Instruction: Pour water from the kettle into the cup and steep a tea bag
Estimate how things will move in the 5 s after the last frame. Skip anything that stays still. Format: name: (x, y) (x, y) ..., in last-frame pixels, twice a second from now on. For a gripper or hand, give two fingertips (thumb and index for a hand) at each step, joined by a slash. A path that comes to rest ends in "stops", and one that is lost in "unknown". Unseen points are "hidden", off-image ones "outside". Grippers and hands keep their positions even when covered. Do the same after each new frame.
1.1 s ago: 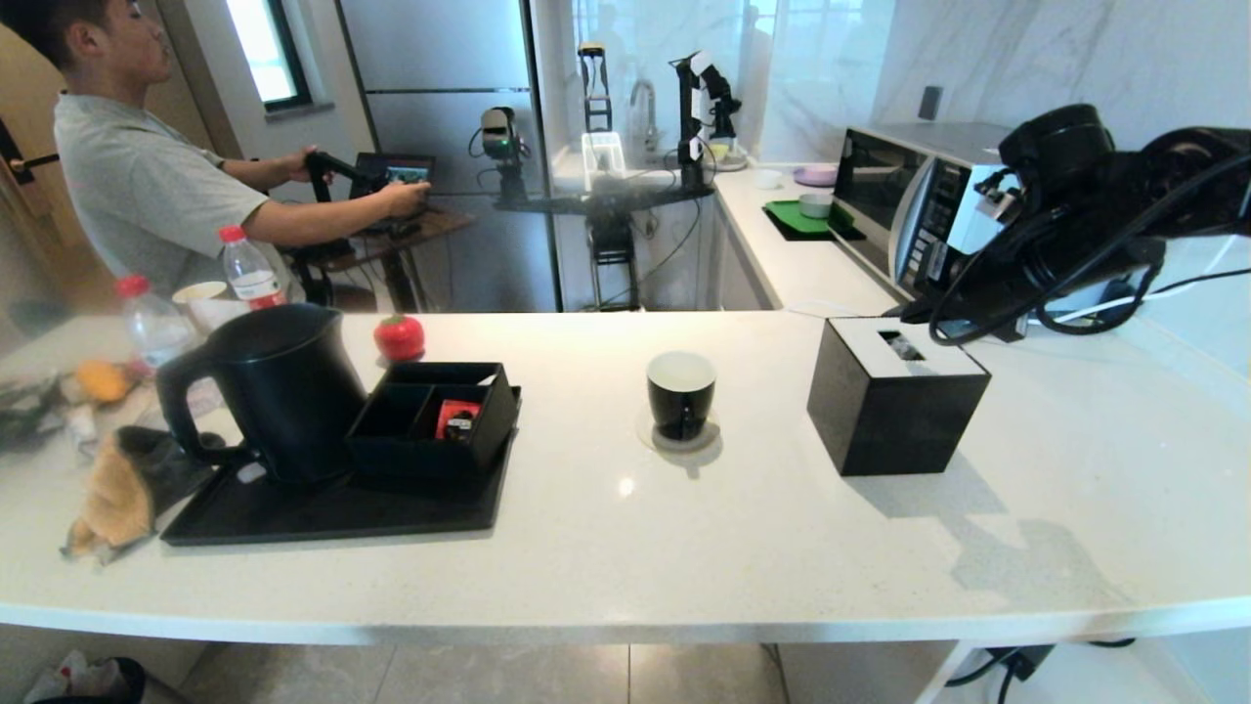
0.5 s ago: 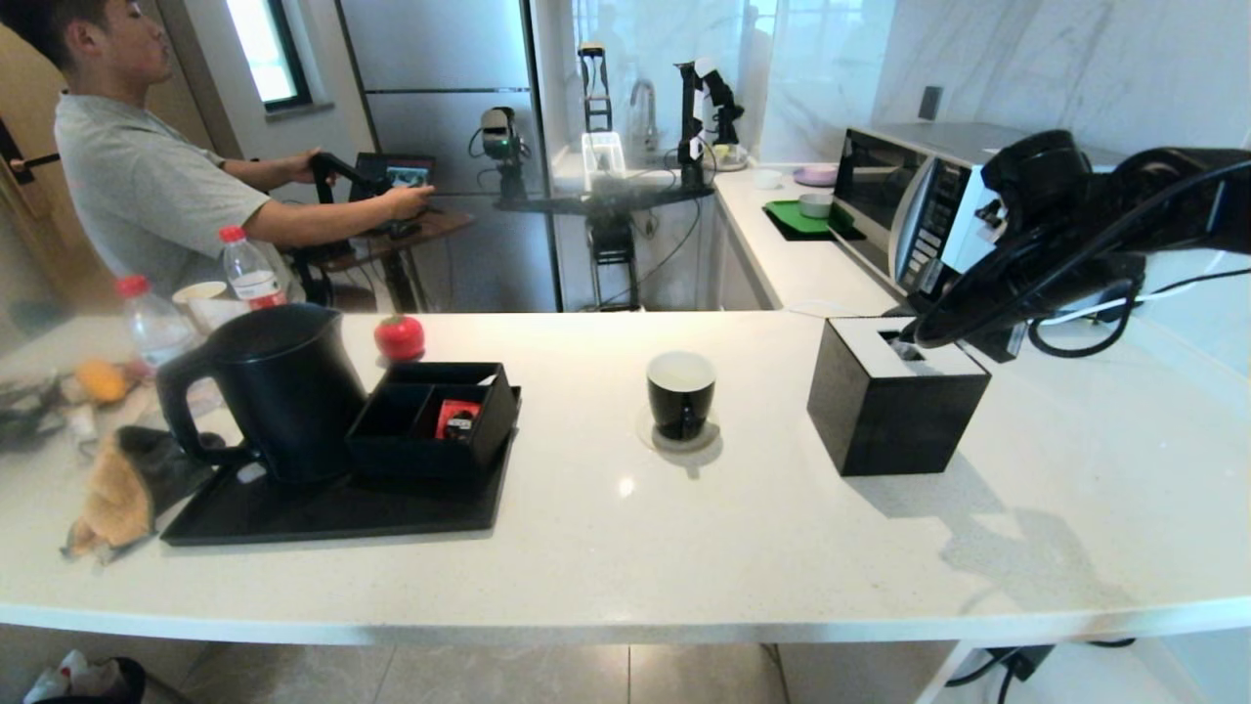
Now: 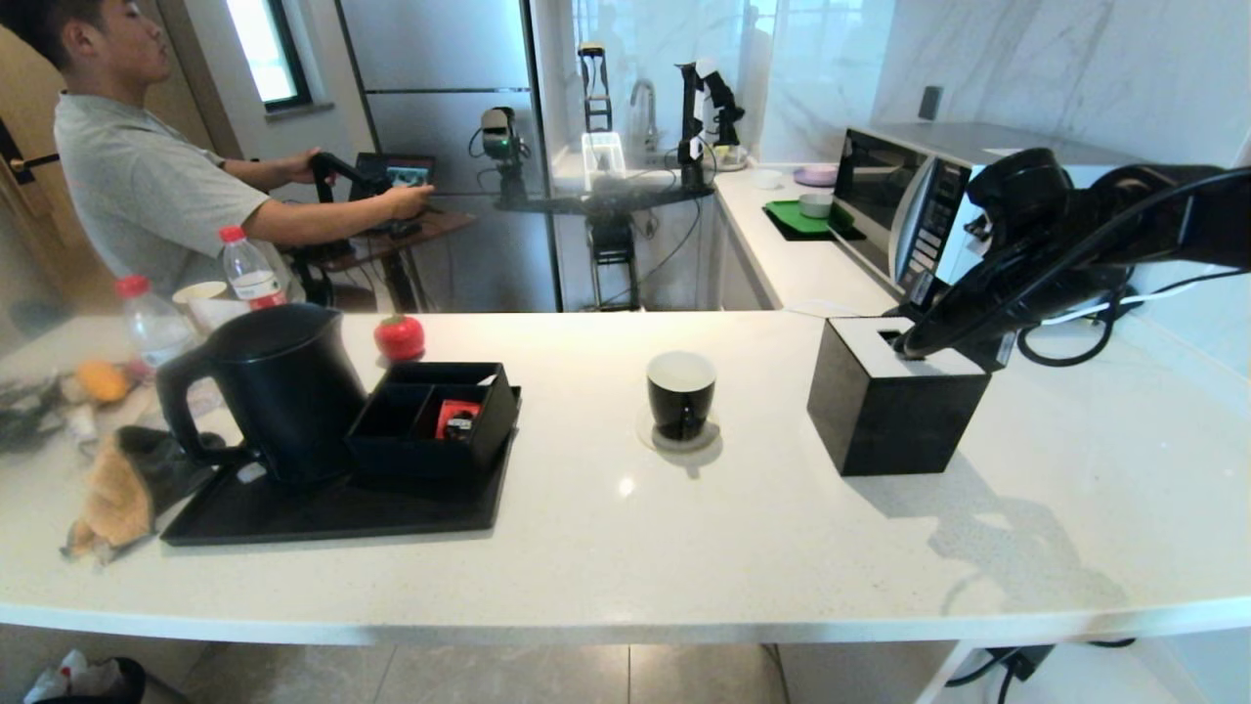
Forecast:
hand on the left: (319, 151)/(328, 156) (319, 151)/(328, 156) (315, 150)/(325, 156) (303, 151)/(313, 156) (287, 156)/(297, 162) (292, 155)/(301, 161) stops
hand on the right: (420, 188)/(434, 188) (420, 190)/(435, 190) (418, 187)/(434, 187) (411, 176)/(427, 177) (401, 158)/(416, 158) (395, 153)/(411, 152) (391, 149)/(407, 147) stops
robot's right gripper: (888, 338)/(890, 339) (887, 341)/(889, 342) (889, 341)/(891, 342) (899, 331)/(900, 332) (905, 318)/(907, 319) (940, 274)/(942, 275) (1040, 297)/(1043, 298) (1231, 541)/(1234, 541) outside stops

